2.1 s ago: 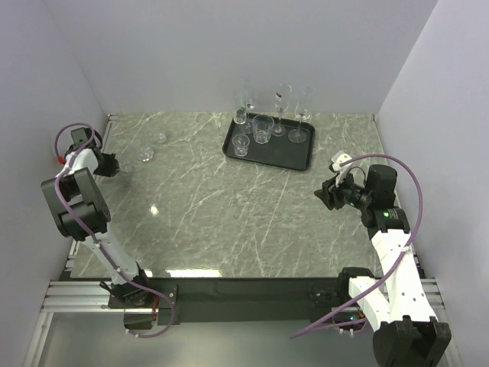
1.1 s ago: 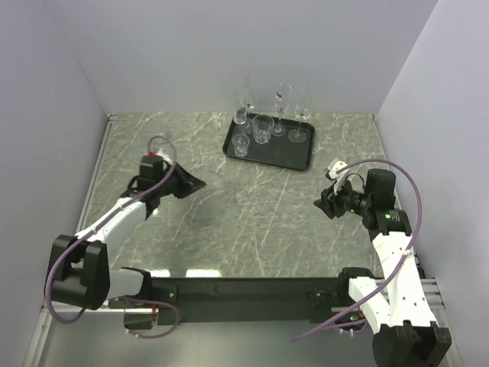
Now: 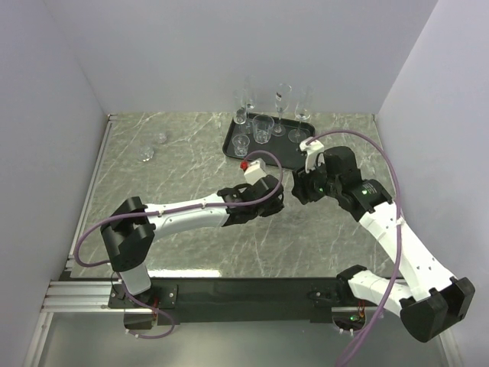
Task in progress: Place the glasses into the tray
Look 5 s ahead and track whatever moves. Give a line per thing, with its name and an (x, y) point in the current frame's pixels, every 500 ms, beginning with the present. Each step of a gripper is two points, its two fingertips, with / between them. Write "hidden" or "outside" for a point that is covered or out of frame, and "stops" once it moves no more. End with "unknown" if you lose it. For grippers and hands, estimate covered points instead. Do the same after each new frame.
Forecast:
small clear glass: (287, 201) (289, 199) (292, 199) (294, 197) (296, 190) (286, 156) (286, 138) (281, 140) (279, 142) stops
robot's left gripper: (281, 204)/(281, 204) (280, 204)/(281, 204) (283, 201)/(284, 201) (279, 205)/(292, 201) (255, 189)/(278, 190) (188, 160)/(216, 163) (163, 169)/(193, 173) (161, 168)/(191, 171) stops
robot's right gripper: (292, 192)/(303, 185) (292, 193)/(301, 188) (296, 193)/(298, 192) (299, 194)/(299, 194) (300, 184)/(300, 184) (293, 152)/(293, 152) (293, 136)/(293, 136) (287, 139)/(287, 139) (286, 139)/(287, 139) (285, 138)/(288, 138) (287, 137)/(292, 136)

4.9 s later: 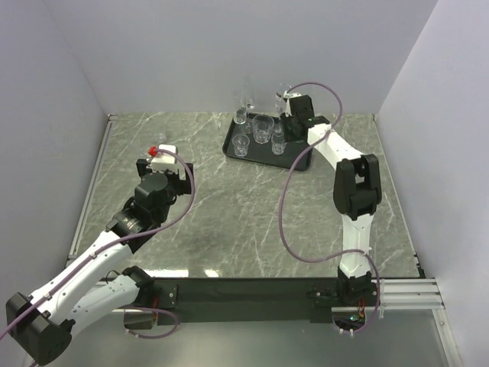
large clear tumbler: (143, 151) (143, 151) (143, 151) (143, 151) (143, 151) (143, 151) (142, 156) (165, 166) (218, 163) (253, 156) (261, 149)
robot's left gripper: (159, 167)/(189, 170) (146, 167)/(175, 163) (136, 163)/(159, 151) (128, 156)/(144, 137) (131, 158)/(142, 140) (130, 157)/(136, 147) (132, 156)/(132, 155) (148, 168)/(149, 167) (208, 164)/(208, 164) (243, 157)/(244, 157) (250, 146)/(251, 146)
robot's right gripper: (286, 138)/(291, 137) (287, 143)/(297, 138) (305, 174)/(315, 166) (313, 180)/(324, 172) stops

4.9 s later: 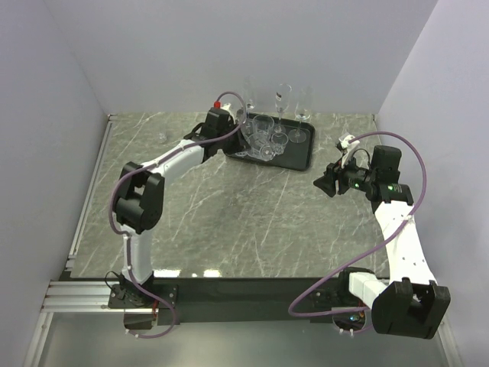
robot's left gripper: (249, 148)/(250, 147) (251, 143)/(252, 143) (250, 146)/(251, 145) (250, 145)/(252, 144) (247, 145)/(256, 143) (244, 140)/(258, 139) (216, 147)/(233, 147) (157, 143)/(172, 133) (147, 142)/(157, 128) (151, 142)/(158, 129) (154, 137)/(156, 131)

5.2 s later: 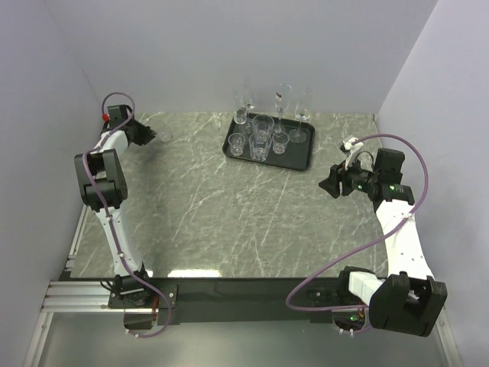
small clear glass: (163, 135) (167, 146) (214, 171) (261, 189) (285, 197) (287, 198) (287, 198) (294, 195) (304, 183) (302, 159) (302, 147)
robot's left gripper: (154, 136)/(156, 133) (157, 146)/(158, 146) (203, 173)/(204, 172) (252, 195)/(252, 195) (278, 197)/(279, 196) (280, 198)/(281, 197) (279, 198)/(280, 198) (276, 199)/(287, 196) (252, 195)/(273, 195) (207, 193)/(229, 191) (193, 201)/(215, 198)
robot's right gripper: (319, 183)/(329, 176) (319, 183)/(329, 176) (307, 195)/(315, 184) (293, 195)/(301, 181) (288, 189)/(301, 179) (291, 189)/(302, 183) (293, 190)/(295, 189) (298, 192)/(298, 192) (309, 173)/(309, 173) (311, 156)/(311, 156) (311, 144)/(311, 144)

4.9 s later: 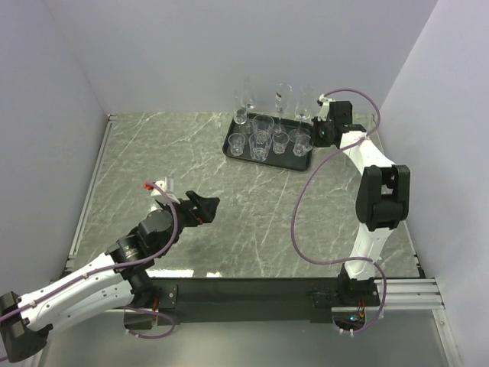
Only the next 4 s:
robot's left gripper: (195, 200)/(218, 198) (191, 202)/(213, 199) (189, 203)/(212, 200) (185, 193)/(209, 191) (173, 183)/(200, 181) (142, 172)/(168, 164) (135, 177)/(161, 169) stops
robot's right gripper: (311, 143)/(311, 143) (311, 149)/(311, 149) (306, 150)/(316, 149) (313, 141)/(330, 138) (332, 163)/(361, 157) (352, 170)/(382, 174) (368, 168)/(398, 179) (371, 170)/(400, 183) (372, 171)/(401, 184)

